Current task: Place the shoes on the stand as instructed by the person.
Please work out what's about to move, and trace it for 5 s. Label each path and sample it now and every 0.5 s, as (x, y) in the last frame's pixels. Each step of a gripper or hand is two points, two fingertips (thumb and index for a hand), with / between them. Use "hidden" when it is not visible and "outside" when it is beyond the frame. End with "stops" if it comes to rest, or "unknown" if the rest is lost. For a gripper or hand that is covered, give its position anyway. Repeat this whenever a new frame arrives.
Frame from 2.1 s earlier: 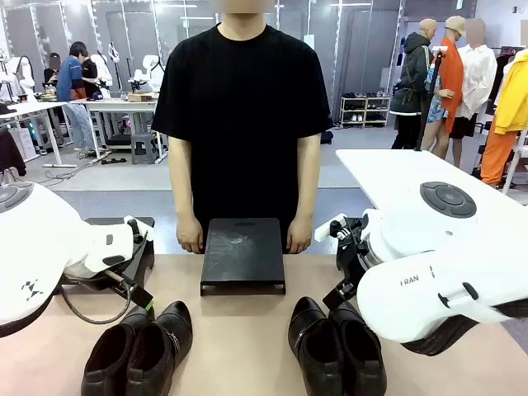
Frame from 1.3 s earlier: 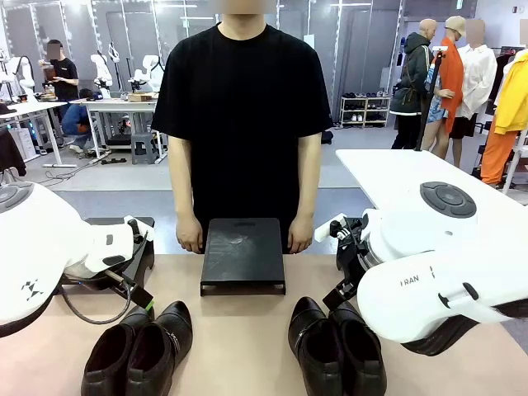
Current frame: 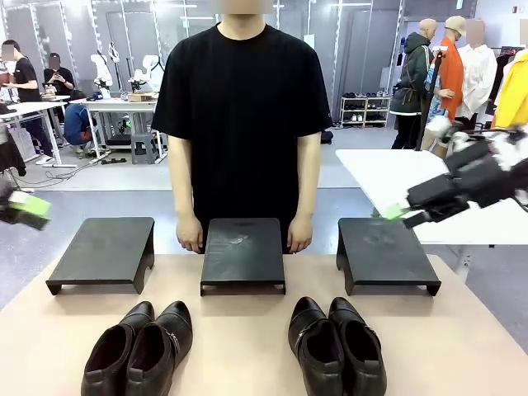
hand on the left: (201, 247)/(198, 252) (204, 246)/(201, 252) (206, 245)/(203, 252) (205, 235)/(199, 240) (198, 160)/(193, 156) (196, 110)/(194, 102) (203, 154)/(207, 158) (210, 198)/(219, 214) (216, 192)/(221, 209) (223, 184)/(226, 203) (222, 181)/(225, 200)
hand on the right: (289, 246)/(292, 252) (291, 246)/(294, 252) (293, 246)/(296, 252) (295, 246)/(298, 253) (299, 245)/(302, 252) (300, 243)/(303, 250) (297, 241)/(300, 247) (293, 238)/(297, 245) (300, 240)/(302, 246) (311, 242)/(313, 249) (308, 244)/(312, 251)
robot's left gripper: (47, 214)/(48, 225) outside outside outside outside outside outside outside outside outside (82, 266)/(45, 282)
robot's right gripper: (403, 226)/(386, 216) (510, 253)/(506, 224) outside stops

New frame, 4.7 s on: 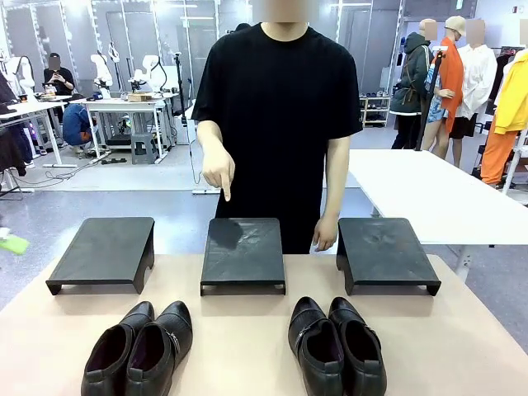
pair of black leather shoes: (137, 353) (137, 353) (137, 353) (137, 353) (137, 353) (137, 353) (137, 351) (136, 339) (136, 316) (141, 313) (162, 278)
hand on the left: (226, 181)/(228, 200) (220, 181)/(222, 200) (213, 181)/(217, 200) (213, 183)/(218, 202) (214, 184)/(220, 202) (214, 184)/(220, 201) (215, 184)/(221, 201) (216, 183)/(221, 201) (217, 181)/(223, 198) (219, 179)/(225, 196) (220, 177)/(227, 194)
hand on the right: (314, 243)/(317, 251) (305, 244)/(308, 251) (296, 244)/(300, 251) stops
robot's left gripper: (15, 251)/outside (110, 287)/(68, 298) (140, 326)/(95, 330) (147, 344)/(102, 346) (152, 354)/(108, 358) (137, 371)/(129, 371) (135, 372)/(129, 372) (132, 354)/(128, 354) (137, 316)/(133, 317) (137, 322)/(133, 323) (154, 294)/(150, 295)

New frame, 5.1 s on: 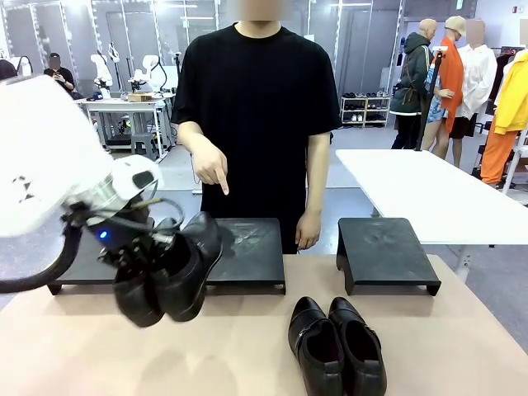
pair of black leather shoes: (167, 269) (218, 227) (238, 223) (243, 224) (243, 229) (242, 233) (242, 240) stops
hand on the left: (220, 177)/(227, 194) (223, 176)/(229, 193) (229, 175)/(233, 192) (233, 174)/(238, 191) (236, 174)/(241, 191) (237, 174)/(242, 191) (236, 174)/(241, 192) (235, 175)/(240, 192) (234, 176)/(239, 193) (223, 176)/(228, 193) (216, 218)/(210, 228)
hand on the right: (296, 243)/(299, 249) (297, 243)/(300, 249) (299, 243)/(302, 249) (303, 242)/(305, 248) stops
robot's left gripper: (164, 281)/(160, 281) (217, 235)/(213, 235) (237, 234)/(234, 234) (244, 233)/(241, 233) (244, 238)/(241, 237) (242, 241)/(239, 241) (251, 243)/(232, 242) (257, 239)/(226, 237) stops

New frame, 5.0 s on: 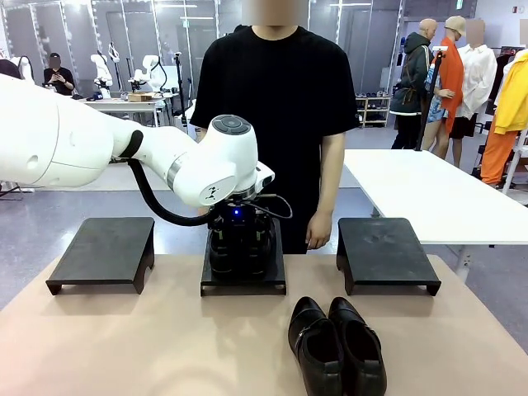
hand on the left: (216, 218)/(210, 228) (219, 227)/(214, 234) (222, 226)/(216, 234) (218, 232)/(213, 240) (212, 239)/(208, 247) (207, 247)/(202, 254) (204, 249)/(200, 256) (203, 250)/(199, 257) (201, 251)/(196, 259) (196, 251)/(191, 259) (195, 250)/(190, 258)
hand on the right: (306, 242)/(309, 249) (309, 241)/(313, 248) (313, 240)/(315, 247) (309, 240)/(311, 246) (302, 239)/(305, 245) (296, 239)/(298, 244) (292, 238)/(294, 245) (321, 193)/(329, 198) (332, 114)/(358, 94) (322, 156)/(352, 158) (319, 184)/(348, 200)
robot's left gripper: (258, 237)/(225, 236) (260, 228)/(226, 227) (222, 191)/(186, 200) (108, 196)/(87, 221) outside outside stops

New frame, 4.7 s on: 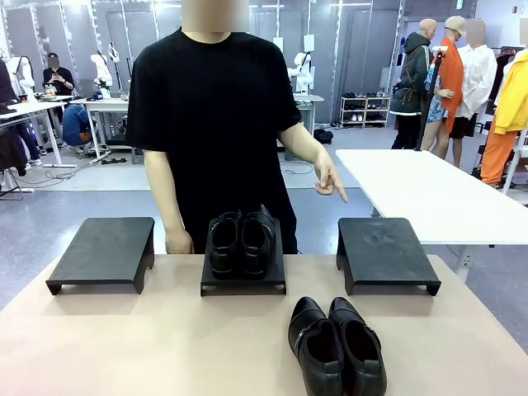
pair of black leather shoes: (337, 350) (337, 350) (337, 350) (337, 350) (337, 350) (337, 350) (337, 350) (337, 350) (337, 350) (336, 348) (340, 332)
hand on the left: (193, 251)/(188, 259) (196, 250)/(191, 258) (201, 248)/(197, 256) (208, 246)/(203, 253) stops
hand on the right: (317, 186)/(346, 201) (320, 183)/(349, 199) (322, 180)/(350, 197) (325, 178)/(351, 197) (327, 176)/(353, 196) (327, 175)/(352, 195) stops
robot's right gripper: outside outside outside (460, 260)/(431, 232) (402, 283)/(364, 267) (379, 319)/(336, 306) (364, 342)/(321, 334) (363, 357)/(320, 352) (352, 366)/(324, 365) (342, 367)/(336, 367) (339, 350)/(335, 350)

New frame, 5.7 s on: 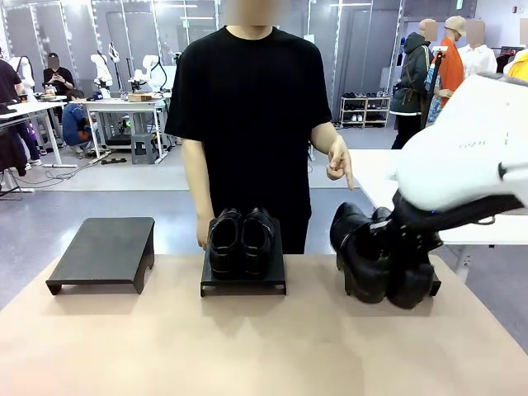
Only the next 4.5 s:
pair of black leather shoes: (383, 255) (402, 229) (393, 228) (388, 231) (386, 234) (386, 240) stops
hand on the left: (212, 242)/(207, 249) (216, 238)/(211, 246) (222, 233)/(217, 242) (229, 229)/(224, 237) (233, 226)/(228, 234) (236, 225)/(231, 233) (237, 224)/(232, 233) (235, 225)/(230, 233) (223, 229)/(217, 237) (190, 233)/(185, 240)
hand on the right: (328, 169)/(351, 189) (331, 166)/(356, 184) (337, 162)/(362, 179) (339, 160)/(364, 177) (340, 162)/(365, 179) (341, 164)/(365, 182) (335, 197)/(350, 208) (326, 231)/(331, 236) (308, 235)/(312, 239) (290, 232)/(294, 236)
robot's right gripper: (388, 265)/(384, 264) (406, 240)/(403, 240) (398, 238)/(395, 238) (392, 239)/(389, 239) (391, 245)/(388, 245) (397, 243)/(381, 242) (401, 239)/(380, 237) (409, 233)/(376, 231) stops

